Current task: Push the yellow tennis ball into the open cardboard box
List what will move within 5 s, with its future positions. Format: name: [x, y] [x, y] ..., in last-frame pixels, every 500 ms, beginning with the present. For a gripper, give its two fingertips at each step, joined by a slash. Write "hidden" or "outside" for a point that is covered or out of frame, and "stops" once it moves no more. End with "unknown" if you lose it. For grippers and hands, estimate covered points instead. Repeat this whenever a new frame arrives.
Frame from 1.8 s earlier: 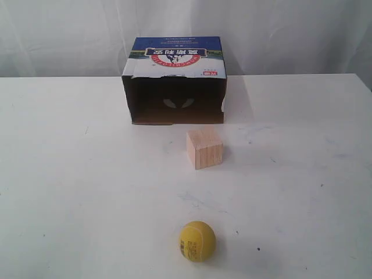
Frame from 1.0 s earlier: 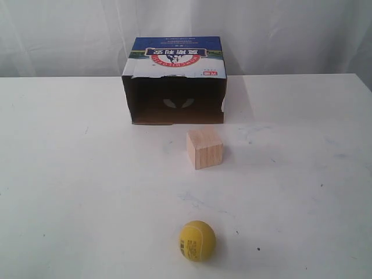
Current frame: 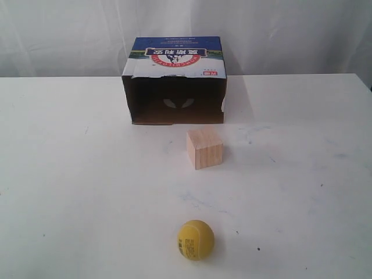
yellow tennis ball: [196, 239] [196, 239] [196, 239] [195, 239] [192, 235] [187, 224] [181, 214] [170, 211] [172, 201] [175, 193] [173, 190]
robot's right gripper: outside [314, 157]/[314, 157] [214, 189]/[214, 189] [197, 235]/[197, 235] [188, 228]/[188, 228] [172, 199]/[172, 199] [177, 191]/[177, 191] [150, 198]/[150, 198] [138, 164]/[138, 164] [175, 178]/[175, 178] [148, 180]/[148, 180]

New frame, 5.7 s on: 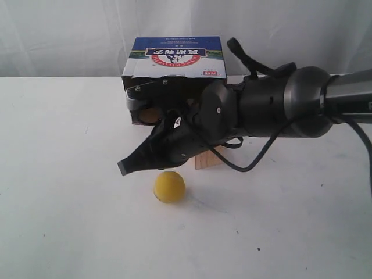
yellow tennis ball: [170, 187] [169, 181] [164, 181] [160, 177] [156, 172] [154, 168] [157, 165] [155, 158] [146, 155] [140, 155] [141, 155]
robot's right gripper: [144, 159]/[145, 159] [162, 165]/[162, 165] [140, 173]/[140, 173] [131, 148]/[131, 148] [141, 157]/[141, 157] [140, 154]/[140, 154] [139, 150]/[139, 150] [144, 140]/[144, 139] [146, 134]/[146, 134] [115, 125]/[116, 125] [116, 149]/[116, 149]

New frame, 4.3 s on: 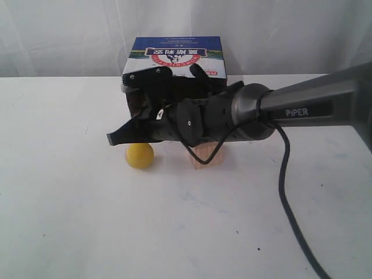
yellow tennis ball: [140, 155] [141, 155] [142, 155] [149, 157] [152, 162] [153, 165] [151, 163] [148, 159] [148, 153] [143, 151] [129, 150]
robot's left gripper: outside outside outside outside [99, 176]/[100, 177] [144, 206]/[145, 207] [155, 196]/[156, 197] [156, 194]/[157, 195] [165, 190]/[166, 191] [162, 163]/[163, 164] [138, 139]/[139, 140]
robot's right gripper: [134, 125]/[134, 125] [116, 149]/[116, 149] [108, 127]/[108, 127] [283, 77]/[283, 77] [340, 139]/[340, 139] [367, 191]/[367, 191] [368, 206]/[368, 206] [362, 200]/[362, 200] [363, 200]/[363, 200] [353, 188]/[353, 188] [339, 168]/[339, 168]

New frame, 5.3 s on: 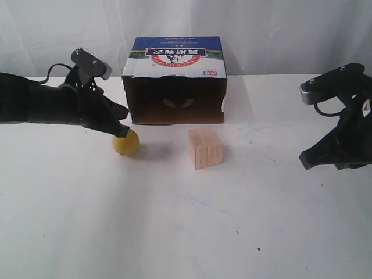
yellow tennis ball: [126, 142] [126, 126] [112, 122] [104, 121] [96, 121] [98, 127] [100, 132] [106, 138] [115, 142] [125, 142] [123, 140]
robot's left gripper: [125, 111]/[127, 112] [122, 122]/[123, 122] [127, 122]/[128, 122] [104, 91]/[105, 91] [109, 103]/[111, 103] [115, 106]/[115, 106] [94, 118]/[95, 119] [104, 126]/[105, 126] [116, 128]/[117, 128] [137, 127]/[138, 127] [136, 119]/[137, 119]
robot's right gripper: [336, 166]/[336, 166] [336, 173]/[337, 173] [336, 180]/[336, 180] [338, 183]/[338, 183] [340, 186]/[340, 186] [332, 174]/[332, 174] [329, 171]/[329, 171] [322, 165]/[323, 165] stops

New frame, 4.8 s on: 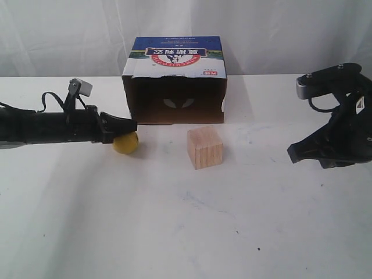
yellow tennis ball: [126, 141] [118, 140] [120, 141] [132, 141] [127, 132] [122, 126] [136, 130] [141, 125] [130, 127] [138, 130] [149, 124]
robot's left gripper: [138, 126]/[138, 126] [113, 111]/[114, 112] [112, 124]/[112, 125] [144, 134]/[145, 134] [146, 111]/[147, 112] [110, 116]/[111, 116] [135, 119]/[136, 119] [152, 109]/[153, 109] [122, 85]/[123, 85] [133, 123]/[134, 123] [148, 93]/[149, 93]
robot's right gripper: [321, 165]/[321, 165] [318, 164]/[319, 164] [318, 164]/[319, 164] [318, 164]/[318, 164] [317, 164]/[317, 164] [318, 168]/[318, 168] [320, 172]/[320, 172] [317, 171]/[317, 171] [315, 170]/[315, 170] [313, 166]/[313, 166] [314, 167]/[314, 167]

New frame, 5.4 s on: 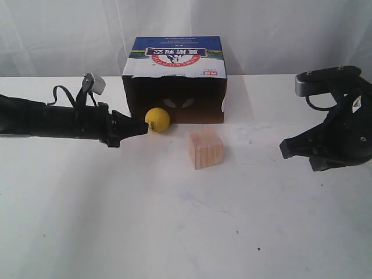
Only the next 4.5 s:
yellow tennis ball: [158, 120] [161, 125] [165, 108] [163, 90] [155, 82] [155, 86] [164, 92] [168, 96] [158, 90] [158, 86]
robot's left gripper: [149, 128]/[150, 129] [161, 139]/[161, 140] [172, 123]/[173, 124] [172, 114]/[173, 115] [133, 126]/[134, 126] [5, 41]/[7, 41] outside outside outside outside
robot's right gripper: [312, 168]/[312, 168] [311, 166]/[311, 166] [310, 160]/[310, 160] [310, 160]/[310, 160] [310, 159]/[310, 159] [353, 132]/[353, 132] outside outside outside outside

